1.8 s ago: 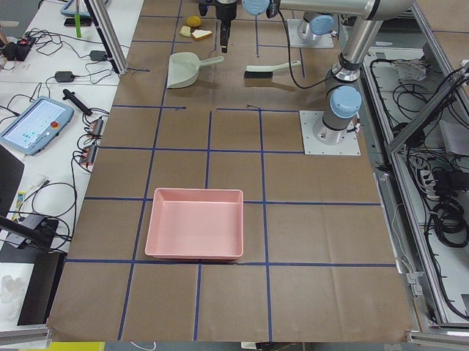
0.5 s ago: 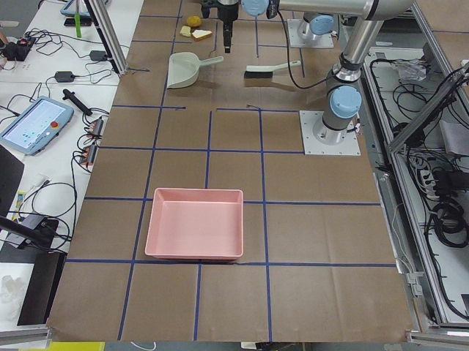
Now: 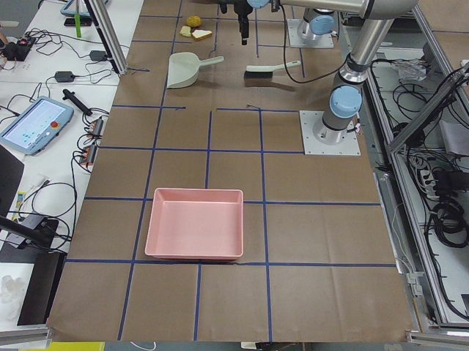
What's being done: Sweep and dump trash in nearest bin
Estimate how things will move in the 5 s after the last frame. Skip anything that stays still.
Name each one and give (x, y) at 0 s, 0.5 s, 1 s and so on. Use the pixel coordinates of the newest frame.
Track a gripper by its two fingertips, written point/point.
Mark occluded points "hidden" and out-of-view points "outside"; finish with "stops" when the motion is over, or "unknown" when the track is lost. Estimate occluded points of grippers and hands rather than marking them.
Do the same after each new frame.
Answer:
robot's left gripper: (244, 46)/(242, 34) (263, 43)/(261, 32) (276, 53)/(273, 42) (282, 62)/(278, 50) (283, 62)/(280, 50) (278, 61)/(277, 50) (283, 67)/(281, 55) (287, 73)/(281, 61) (286, 73)/(282, 62) (286, 72)/(285, 62) (288, 72)/(286, 63)

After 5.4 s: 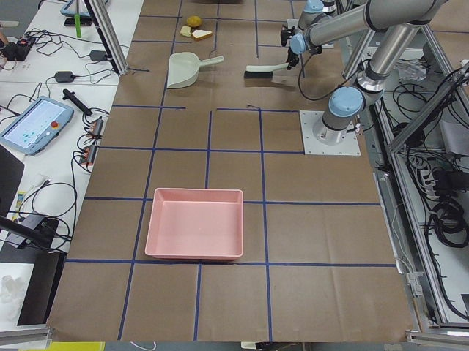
white hand brush with black bristles: (267, 70) (268, 67) (266, 63) (257, 60) (249, 58) (239, 58) (228, 66) (218, 73) (218, 77) (218, 82) (218, 83)
robot's left gripper: (289, 70)/(288, 64) (292, 65)/(291, 62) (289, 61)/(289, 57) (285, 59)/(284, 55) (277, 55)/(276, 51) (265, 53)/(264, 50) (253, 62)/(253, 58) (246, 71)/(246, 67) (244, 80)/(244, 76) stops
robot's right gripper: outside outside outside outside outside outside outside outside (212, 8)/outside (208, 27)/(207, 17) (209, 45)/(208, 34)

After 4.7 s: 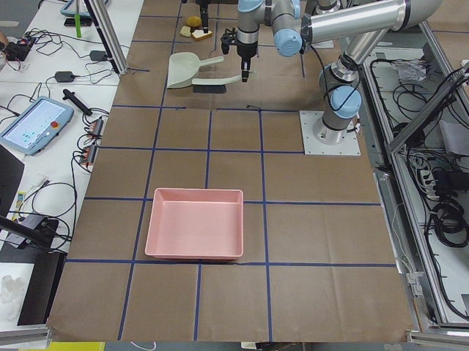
pale green dustpan: (188, 69) (188, 69) (188, 69) (188, 69) (188, 69) (188, 69) (188, 69) (188, 69) (186, 67) (182, 60) (178, 54)
robot's right gripper: (207, 34)/(207, 23) (209, 48)/(209, 37) (209, 54)/(209, 43) (203, 62)/(203, 51) (202, 65)/(203, 54) (204, 69)/(205, 57) (205, 69)/(207, 58) (205, 69)/(207, 59) (206, 67)/(207, 62) (204, 65)/(205, 61) (197, 54)/(198, 50)

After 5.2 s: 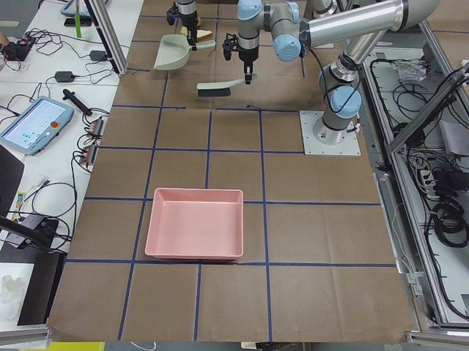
white hand brush with black bristles: (221, 87) (221, 86) (221, 85) (221, 83) (220, 74) (219, 65) (214, 55) (207, 43) (203, 39) (200, 36) (199, 33)
pale green dustpan: (177, 51) (176, 37) (176, 22) (176, 11) hidden hidden hidden (194, 1) (195, 3) (195, 5) (196, 6)
robot's left gripper: (248, 84)/(248, 80) (248, 84)/(248, 80) (248, 83)/(248, 79) (248, 81)/(248, 77) (250, 77)/(250, 72) (246, 65)/(246, 61) (241, 53)/(241, 49) (231, 42)/(231, 39) (223, 32)/(222, 28) stops
robot's right gripper: (196, 49)/(196, 45) (195, 34)/(195, 30) (197, 13)/(196, 10) outside outside outside outside outside outside outside outside

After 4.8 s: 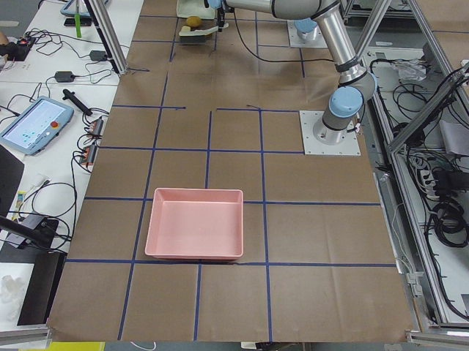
white hand brush with black bristles: (199, 34) (199, 31) (200, 28) (202, 22) (205, 15) (208, 7) (208, 6) (204, 12) (199, 22) stops
round yellow-orange food item: (193, 21) (193, 20) (193, 19) (194, 18) (195, 15) (197, 12) (197, 12) (196, 12) (196, 12) (196, 12) hidden
piece of bread: (201, 33) hidden hidden hidden hidden (207, 17) stops
robot's left gripper: (220, 32)/(220, 30) (222, 32)/(222, 29) (224, 27)/(224, 24) (228, 20)/(228, 17) (233, 11)/(233, 7) (236, 3)/outside (236, 2)/outside (230, 10)/(230, 6) (223, 22)/(222, 18) (220, 29)/(220, 26) (221, 30)/(221, 27)

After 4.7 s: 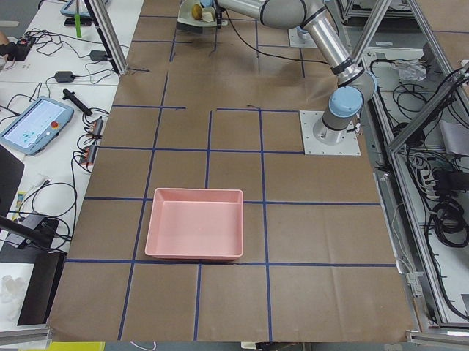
white hand brush with black bristles: (196, 25) (198, 20) (200, 15) (202, 11) (207, 12) (213, 12) (216, 14) (214, 18) (218, 25) (223, 32) (228, 39)
robot's left gripper: (220, 30)/(220, 27) (222, 30)/(222, 27) (225, 22)/(225, 18) (228, 10)/(228, 5) (231, 8)/(231, 4) (238, 12)/(238, 8) (241, 12)/(241, 8) (238, 17)/(238, 14) (230, 21)/(230, 18) (237, 27)/(236, 24) (254, 38)/(253, 35)

